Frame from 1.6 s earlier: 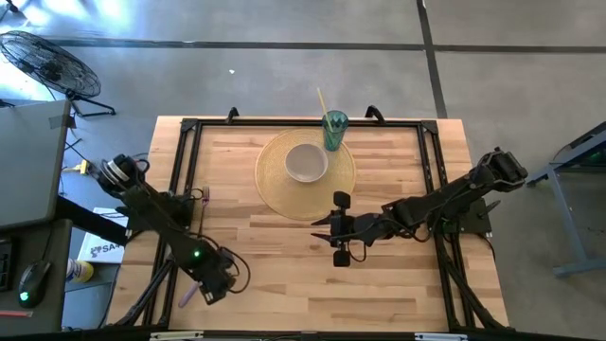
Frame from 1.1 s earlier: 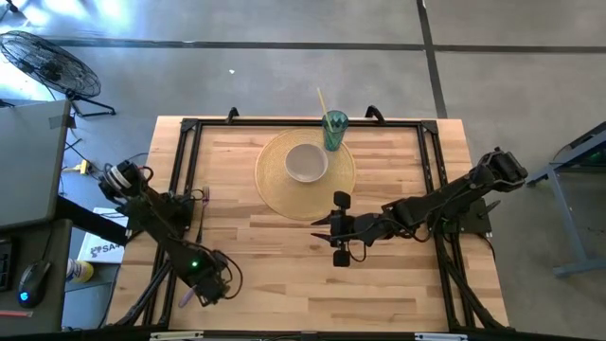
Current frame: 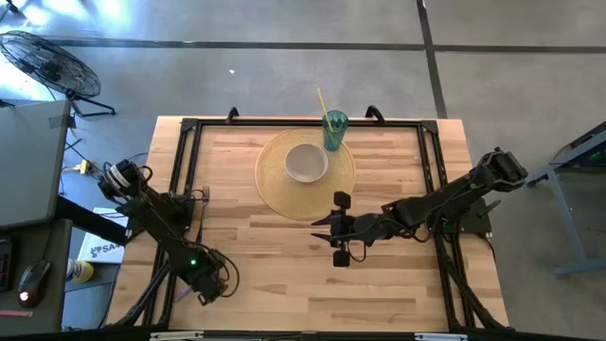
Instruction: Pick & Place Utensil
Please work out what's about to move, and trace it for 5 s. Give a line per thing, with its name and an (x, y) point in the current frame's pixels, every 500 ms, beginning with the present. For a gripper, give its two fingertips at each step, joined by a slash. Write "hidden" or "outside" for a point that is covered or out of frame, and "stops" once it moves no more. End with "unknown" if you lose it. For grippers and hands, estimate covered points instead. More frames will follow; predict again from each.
purple-handled spoon: (193, 286) (227, 270) (260, 244) (285, 184) (298, 165) (299, 162) (300, 164) (300, 163) (300, 164) (298, 162) (288, 171)
robot's left gripper: (198, 281)/(199, 282) (221, 273)/(222, 276) (265, 232)/(266, 235) (286, 178)/(287, 180) (299, 161)/(300, 163) (301, 158)/(302, 160) (300, 158)/(302, 160) (303, 158)/(304, 160) (303, 158)/(304, 160) (300, 156)/(301, 158) (289, 166)/(290, 169)
robot's right gripper: (311, 234)/(312, 226) (319, 242)/(318, 233) (334, 249)/(334, 241) (341, 250)/(341, 243) (341, 252)/(341, 244) (341, 251)/(341, 243) (341, 251)/(341, 243) (341, 251)/(341, 244) (341, 251)/(341, 244) (341, 251)/(341, 243) (337, 229)/(338, 221)

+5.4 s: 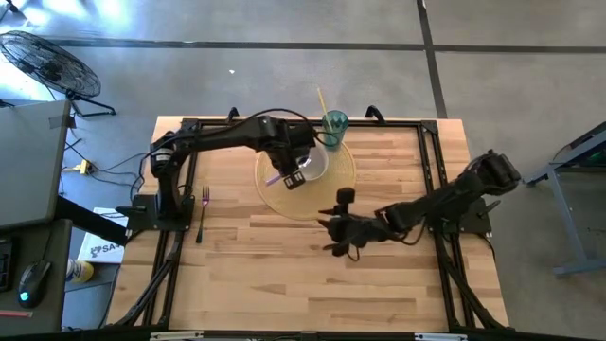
purple-handled spoon: (289, 172) (287, 178) (281, 194) (280, 202) (280, 201) (279, 198) (280, 198) (281, 198) (284, 197) (285, 191) (289, 177)
robot's left gripper: (290, 167)/(291, 170) (288, 175)/(290, 177) (282, 190)/(282, 193) (283, 200)/(283, 202) (284, 200)/(284, 202) (278, 191)/(278, 199) (273, 193)/(272, 204) (269, 192)/(267, 200) (268, 190)/(266, 198) (267, 194)/(267, 197) (266, 172)/(266, 176)
robot's right gripper: (318, 221)/(319, 213) (306, 200)/(306, 194) (304, 199)/(303, 193) (302, 201)/(300, 195) (300, 202)/(300, 200) (301, 202)/(301, 202) (303, 204)/(303, 204) (305, 204)/(305, 204) (306, 203)/(306, 203) (305, 204)/(305, 203) (324, 207)/(324, 197)

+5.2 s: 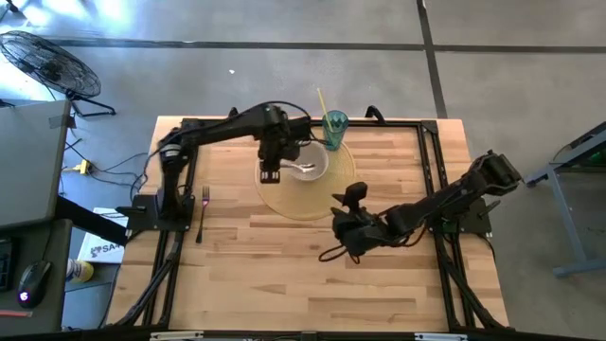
purple-handled spoon: (292, 166) (299, 158) (303, 155) (305, 156) (307, 155) (306, 155) (304, 156) (303, 157) (300, 160) (296, 164) (296, 164)
robot's left gripper: (270, 164)/(270, 167) (277, 158)/(277, 162) (283, 154)/(284, 158) (284, 156)/(284, 160) (286, 157)/(287, 161) (288, 156)/(289, 160) (284, 157)/(284, 161) (285, 158)/(285, 162) (285, 159)/(285, 164) (282, 158)/(283, 164) (265, 151)/(268, 157)
robot's right gripper: (331, 207)/(333, 195) (335, 216)/(337, 203) stops

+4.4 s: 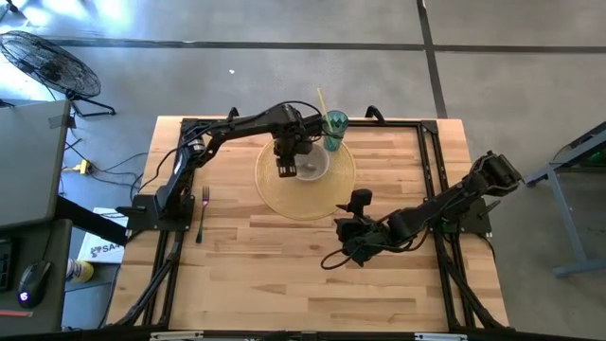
teal-handled fork: (203, 214) (203, 214) (203, 214) (203, 214) (203, 214) (203, 214) (203, 214) (216, 213) (243, 216) (265, 226) (282, 240)
robot's left gripper: (283, 158)/(284, 165) (268, 152)/(270, 159) (230, 179)/(234, 185) (205, 209)/(210, 214) (202, 212)/(208, 217) (202, 206)/(208, 210) (202, 210)/(208, 214) (211, 208)/(212, 208) (250, 215)/(251, 215) (270, 222)/(270, 223) (287, 237)/(287, 238)
robot's right gripper: (335, 219)/(337, 206) (335, 219)/(337, 206) (333, 227)/(336, 214) (318, 225)/(320, 211) (316, 225)/(318, 211) (316, 227)/(318, 213) (318, 227)/(320, 213) (318, 225)/(320, 211) (316, 228)/(318, 214) (315, 231)/(316, 216) (320, 239)/(320, 225)

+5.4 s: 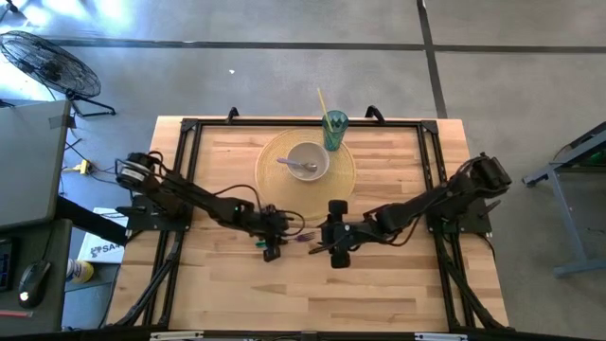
teal-handled fork: (285, 241) (274, 240) (271, 240) (278, 241) (287, 239) (313, 239) (319, 240) (320, 239) (305, 194) (308, 165) (307, 158)
robot's left gripper: (288, 236)/(289, 242) (270, 229)/(272, 236) (253, 227)/(255, 232) (249, 225)/(251, 230) (250, 221)/(252, 226) (250, 221)/(251, 227) (250, 222)/(251, 227) (247, 209)/(248, 214) (243, 205)/(245, 210) stops
robot's right gripper: (318, 242)/(317, 228) (290, 245)/(289, 232) (274, 248)/(272, 236) (284, 243)/(283, 234) (287, 240)/(287, 239) (319, 238)/(319, 237) (317, 237)/(318, 235) (314, 236)/(314, 235) (298, 194)/(298, 194) (298, 149)/(298, 149) (303, 145)/(303, 145)

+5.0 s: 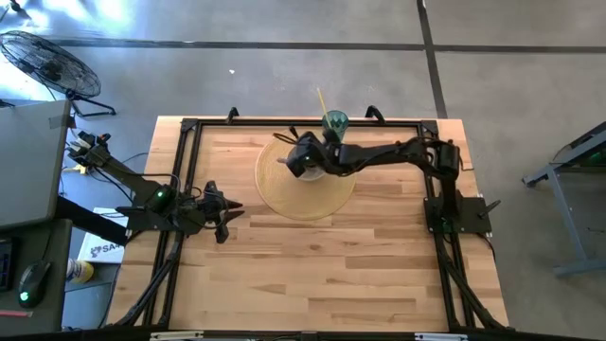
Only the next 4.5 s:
robot's right gripper: (303, 145)/(303, 145) (299, 148)/(300, 148) (299, 151)/(300, 151) (299, 153)/(299, 153) (295, 154)/(295, 154) (298, 154)/(298, 154) (295, 156)/(299, 153) (299, 170)/(301, 168) (328, 207)/(328, 206) (363, 196)/(363, 196)

